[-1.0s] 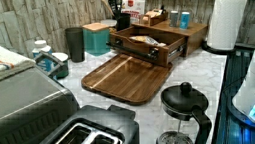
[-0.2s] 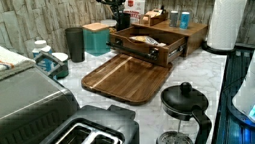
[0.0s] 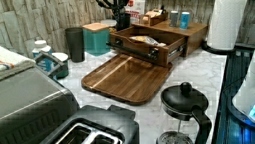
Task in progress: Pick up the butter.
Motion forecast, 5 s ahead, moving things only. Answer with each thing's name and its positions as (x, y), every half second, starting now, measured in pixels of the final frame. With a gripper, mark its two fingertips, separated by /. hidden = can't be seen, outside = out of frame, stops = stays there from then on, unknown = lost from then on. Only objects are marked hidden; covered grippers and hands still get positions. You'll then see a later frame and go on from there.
black robot gripper: (118, 24)/(123, 20) (124, 25)/(132, 22) (137, 17)/(146, 17) (143, 20)/(157, 21) (144, 28)/(159, 30) (146, 36)/(161, 39) (147, 41)/(162, 45) (149, 45)/(164, 48) (151, 46)/(164, 49) (154, 46)/(161, 48) (155, 44)/(160, 45)

